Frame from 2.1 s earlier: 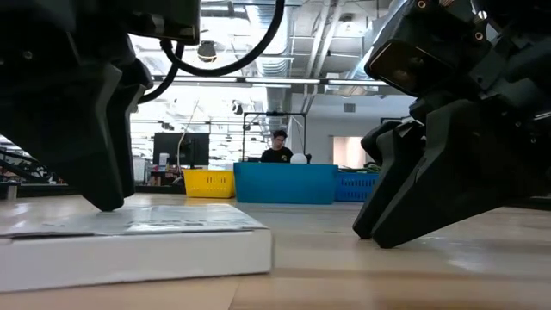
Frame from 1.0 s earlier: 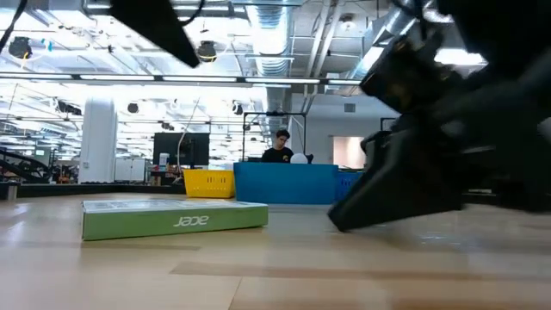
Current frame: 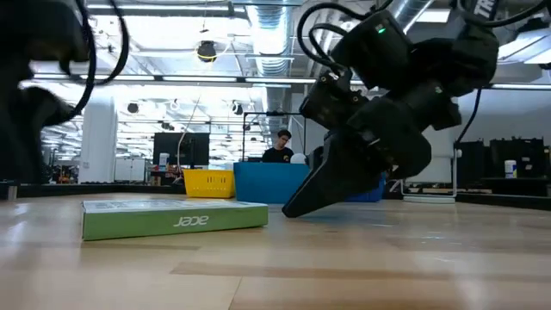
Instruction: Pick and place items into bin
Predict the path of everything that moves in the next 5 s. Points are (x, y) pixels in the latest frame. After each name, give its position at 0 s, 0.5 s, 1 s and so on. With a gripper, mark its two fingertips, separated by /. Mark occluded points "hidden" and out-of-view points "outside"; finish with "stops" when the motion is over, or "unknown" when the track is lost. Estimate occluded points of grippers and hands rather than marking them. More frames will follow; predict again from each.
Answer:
green and white Acer box: (175, 217) (175, 217) (187, 217) (205, 209) (219, 199) (227, 192) (239, 178) (257, 154) (258, 153) stops
robot's left gripper: (45, 183)/(27, 181) (65, 216)/(44, 217) (102, 224)/(86, 225) (132, 208)/(119, 207) (166, 183)/(154, 180) (176, 175)/(166, 172) (196, 149)/(186, 141) (216, 110)/(209, 99) (222, 109)/(216, 99) stops
robot's right gripper: (286, 215)/(282, 215) (291, 215)/(284, 216) (281, 204)/(273, 205) (290, 219)/(283, 218) (291, 219)/(283, 219) (291, 220)/(283, 219) (295, 223)/(287, 222) (294, 223)/(287, 222) (293, 222)/(285, 221) (291, 221)/(283, 220) (288, 218)/(280, 217)

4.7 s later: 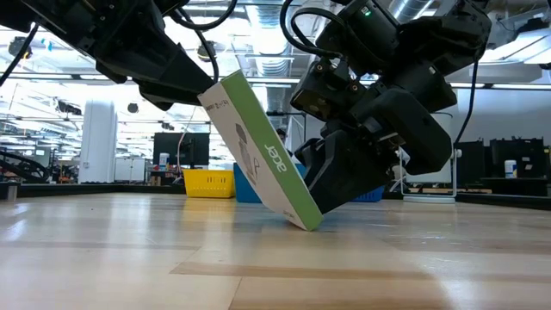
green and white Acer box: (260, 152) (260, 148) (199, 175) (96, 223) (96, 223) (96, 223) (69, 224) (42, 224) (23, 225) (15, 224) (13, 224)
robot's left gripper: (224, 109)/(219, 100) (226, 106)/(221, 96) (255, 88)/(256, 79) (243, 104)/(242, 95) (115, 182)/(100, 178) (37, 212)/(8, 211) (27, 209)/outside (30, 208)/outside outside outside outside
robot's right gripper: (290, 221)/(283, 219) (286, 217)/(278, 215) (228, 128)/(225, 133) (233, 139)/(228, 143) (255, 168)/(247, 173) (232, 248)/(228, 243) (195, 252)/(193, 244) (190, 242)/(190, 239) (191, 244)/(191, 241) (197, 252)/(195, 247) (198, 252)/(192, 245)

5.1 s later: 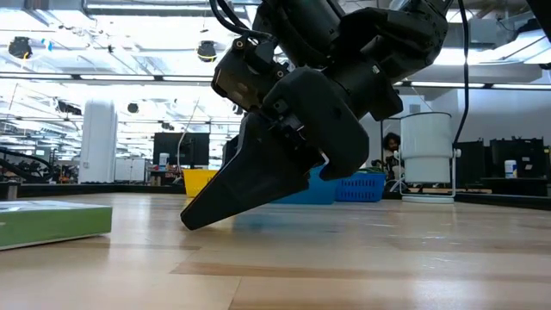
robot's right gripper: (198, 252)/(192, 245) (185, 239)/(181, 231) (180, 235)/(176, 227) (181, 236)/(178, 228) (174, 230)/(171, 222) (166, 223)/(164, 216) (150, 203)/(149, 199) (62, 264)/(77, 251) (62, 260)/(73, 250) (63, 259)/(73, 250) (59, 249)/(68, 242)

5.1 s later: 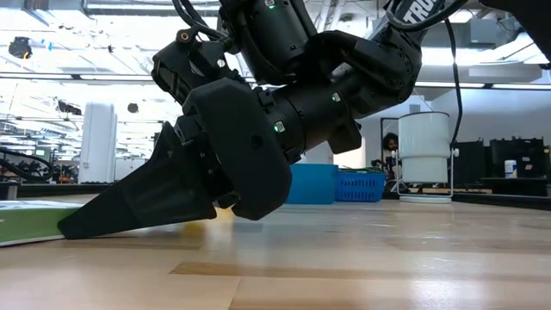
green and white Acer box: (11, 222) (11, 222) (25, 218) (39, 214) (49, 213) (55, 189) (47, 130) (50, 119) (77, 173) (94, 200) (100, 207)
robot's left gripper: outside outside outside outside outside outside (13, 176)/(1, 180) (41, 181)/(33, 185) (61, 168)/(55, 173) (85, 149)/(80, 152) (71, 141)/(68, 144)
robot's right gripper: (57, 246)/(67, 239) (59, 236)/(68, 231) (63, 222)/(72, 218) (98, 203)/(102, 200) (113, 203)/(115, 201) (120, 184)/(121, 183) (109, 52)/(112, 62) (117, 62)/(119, 71) (110, 46)/(109, 58) (110, 183)/(112, 180) (130, 222)/(133, 209)

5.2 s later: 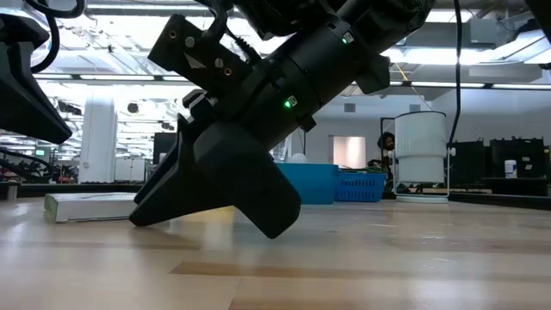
green and white Acer box: (100, 207) (103, 206) (101, 205) (94, 205) (64, 205) (71, 187) (90, 199) (99, 207) (93, 198) (80, 200) (75, 206)
robot's left gripper: (68, 135)/(67, 136) (73, 129)/(68, 135) (74, 127)/(67, 137) (89, 130)/(84, 141) (87, 138)/(82, 148) (83, 142)/(78, 152) (78, 145)/(71, 155) (69, 165)/(62, 176) (70, 166)/(63, 177) (71, 165)/(63, 177) (63, 60)/(58, 67)
robot's right gripper: (140, 218)/(142, 203) (153, 209)/(156, 194) (155, 200)/(155, 185) (159, 232)/(156, 215) (139, 247)/(139, 245) (130, 251)/(130, 251) (205, 214)/(205, 214) (172, 192)/(172, 192) (147, 205)/(147, 205) (153, 235)/(153, 235) (152, 236)/(152, 236)

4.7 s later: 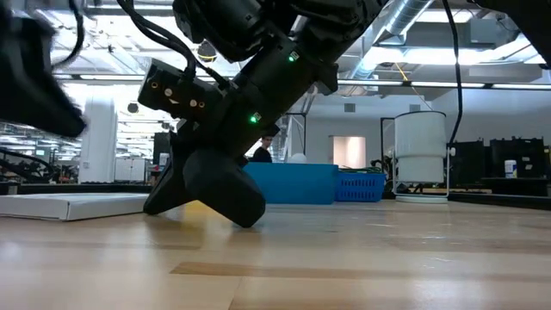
green and white Acer box: (75, 206) (75, 206) (75, 206) (75, 206) (75, 206) (75, 206) (75, 206) (75, 206) (76, 205) (82, 202) (85, 198)
robot's left gripper: (84, 132)/(77, 142) (30, 86)/(24, 94) (7, 129)/(5, 135) (31, 120)/(31, 111) (56, 134)/(57, 123) (65, 136)/(67, 126) stops
robot's right gripper: (153, 235)/(153, 235) (145, 231)/(145, 231) (130, 212)/(130, 212) (135, 206)/(135, 206) (124, 180)/(124, 180) (121, 178)/(121, 178) (135, 201)/(135, 201) (114, 180)/(114, 180) (120, 184)/(120, 184) (127, 193)/(127, 193) (130, 196)/(130, 196)

